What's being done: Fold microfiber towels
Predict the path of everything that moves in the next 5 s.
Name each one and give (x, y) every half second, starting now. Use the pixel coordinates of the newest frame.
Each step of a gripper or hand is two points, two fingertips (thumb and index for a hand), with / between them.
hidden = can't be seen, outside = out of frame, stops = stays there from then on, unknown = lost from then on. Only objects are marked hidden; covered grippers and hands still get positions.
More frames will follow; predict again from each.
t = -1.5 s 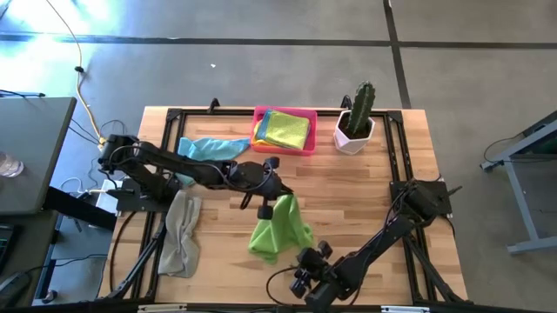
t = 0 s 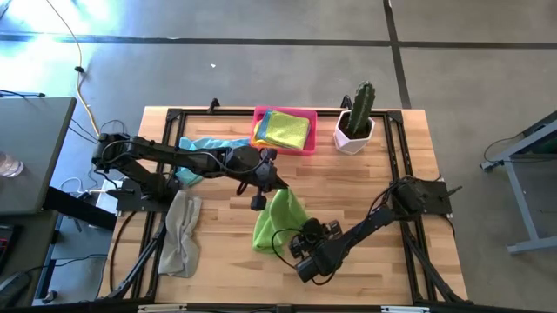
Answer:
green microfiber towel: (280, 223) (281, 223) (283, 223) (286, 221) (294, 193) (297, 187) (296, 188) (294, 190) (292, 192) (291, 201) (291, 213)
robot's left gripper: (288, 187)/(288, 187) (286, 187)/(286, 187) (277, 193)/(277, 193) (279, 189)/(279, 189) (281, 158)/(281, 158) (274, 162)/(274, 162) (280, 126)/(280, 126) (268, 164)/(268, 164) (265, 216)/(265, 216) (267, 235)/(267, 235) (264, 248)/(264, 249)
robot's right gripper: (303, 231)/(311, 227) (313, 226)/(316, 224) (321, 220)/(321, 220) (328, 212)/(328, 212) (342, 181)/(342, 181) (345, 181)/(345, 181) (337, 143)/(337, 143) (333, 167)/(333, 167) (331, 219)/(331, 219) (321, 238)/(321, 238) (317, 247)/(317, 247)

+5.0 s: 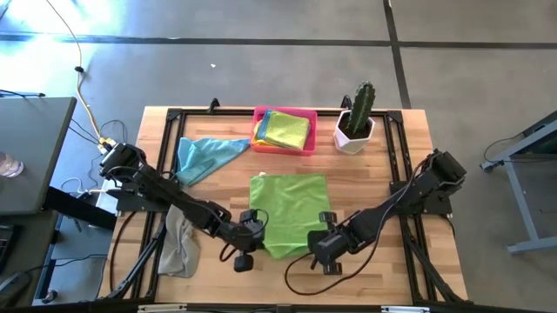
green microfiber towel: (291, 213) (291, 208) (291, 204) (292, 200) (292, 199) stops
robot's left gripper: (264, 248)/(264, 249) (269, 215)/(269, 215) (262, 195)/(262, 195) (265, 186)/(265, 186) (265, 190)/(265, 190) (264, 195)/(264, 195) (259, 188)/(259, 188) (258, 191)/(259, 191) (247, 175)/(252, 181) (247, 169)/(252, 175) (246, 167)/(250, 173)
robot's right gripper: (317, 247)/(317, 247) (318, 209)/(318, 209) (316, 191)/(316, 191) (321, 181)/(321, 181) (317, 183)/(317, 181) (319, 173)/(319, 168) (316, 189)/(316, 183) (316, 192)/(316, 186) (314, 196)/(314, 190) (314, 200)/(314, 194) (314, 201)/(314, 195)

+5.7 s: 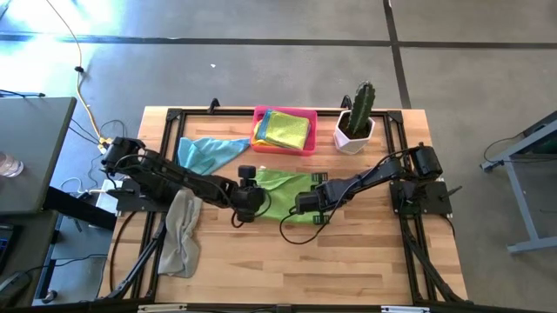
green microfiber towel: (289, 197) (289, 197) (287, 197) (286, 197) (286, 198) (286, 199) (285, 203) (285, 203) (286, 203) (291, 203) (301, 202)
robot's left gripper: (260, 188)/(260, 194) (258, 182)/(258, 185) (252, 175)/(252, 176) (250, 169)/(252, 175) (255, 203)/(254, 211) (250, 216)/(251, 224) (261, 226)/(260, 234) (256, 225)/(255, 233) (242, 222)/(241, 230) (239, 229)/(237, 237) (241, 231)/(240, 239)
robot's right gripper: (314, 201)/(314, 195) (314, 201)/(314, 195) (314, 201)/(314, 195) (314, 201)/(314, 195) (311, 199)/(312, 193) (310, 199)/(310, 193) (310, 204)/(311, 198) (299, 232)/(300, 226) (301, 230)/(303, 224) (322, 221)/(323, 215) (297, 231)/(298, 225)

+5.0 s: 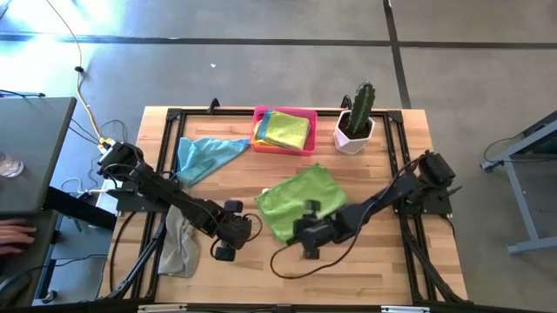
green microfiber towel: (301, 202) (300, 202) (300, 202) (300, 202) (301, 202) (303, 204) (305, 205) (311, 206) (313, 208) stops
human hand: (24, 221)/(37, 229) (12, 225)/(23, 230) outside outside (6, 223)/(19, 227) (18, 228)/(42, 228) (16, 227)/(39, 226) (7, 227)/(19, 230) outside outside outside
robot's left gripper: (241, 231)/(240, 239) (239, 235)/(238, 243) (239, 235)/(237, 243) (239, 235)/(238, 243) (242, 233)/(240, 241) (275, 238)/(271, 245) (285, 232)/(283, 240) (282, 228)/(280, 236) (284, 235)/(281, 243) (289, 235)/(288, 243) (292, 240)/(290, 248)
robot's right gripper: (297, 231)/(298, 225) (280, 241)/(281, 234) (280, 245)/(280, 238) (279, 242)/(280, 235) (283, 241)/(283, 240) (285, 239)/(285, 239) (289, 234)/(289, 234) (304, 239)/(304, 239) (308, 245)/(308, 245) stops

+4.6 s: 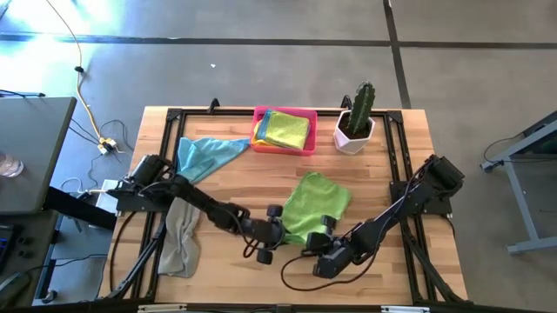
green microfiber towel: (314, 210) (314, 210) (315, 210) (315, 210) (313, 210) (312, 211) (308, 214) (299, 220) (301, 208) (303, 190) (303, 179)
robot's left gripper: (290, 236)/(289, 244) (292, 241)/(290, 248) (300, 234)/(299, 244) (296, 235)/(295, 246) (286, 239)/(284, 250) (278, 229)/(276, 239) (277, 237)/(277, 237) (273, 251)/(273, 251) (283, 212)/(282, 212) (289, 188)/(289, 188) (290, 173)/(290, 173)
robot's right gripper: (307, 245)/(307, 245) (306, 244)/(306, 244) (307, 247)/(307, 247) (304, 241)/(304, 241) (308, 239)/(308, 239) (312, 243)/(312, 243) (311, 246)/(311, 246) (310, 257)/(310, 257) (319, 219)/(319, 219) (323, 194)/(323, 194) (326, 174)/(326, 174)

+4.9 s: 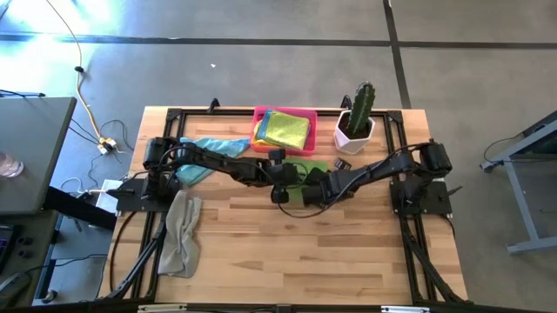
green microfiber towel: (304, 180) (302, 173) (301, 171) (301, 170) (302, 174) (301, 186) (294, 221) (291, 228) stops
robot's left gripper: (289, 175)/(289, 175) (289, 165)/(289, 165) (287, 160)/(287, 161) (283, 151)/(284, 158) (284, 171)/(284, 180) (281, 171)/(281, 180) (277, 225)/(274, 234) (278, 222)/(276, 232) (278, 227)/(276, 237) (283, 224)/(281, 234) (267, 221)/(263, 231)
robot's right gripper: (326, 178)/(326, 178) (323, 161)/(323, 161) (320, 161)/(321, 159) (315, 170)/(319, 163) (316, 177)/(320, 172) (315, 187)/(318, 181) (310, 215)/(312, 209) (317, 213)/(320, 207) (322, 204)/(326, 200) (307, 213)/(313, 206) (310, 222)/(314, 214)

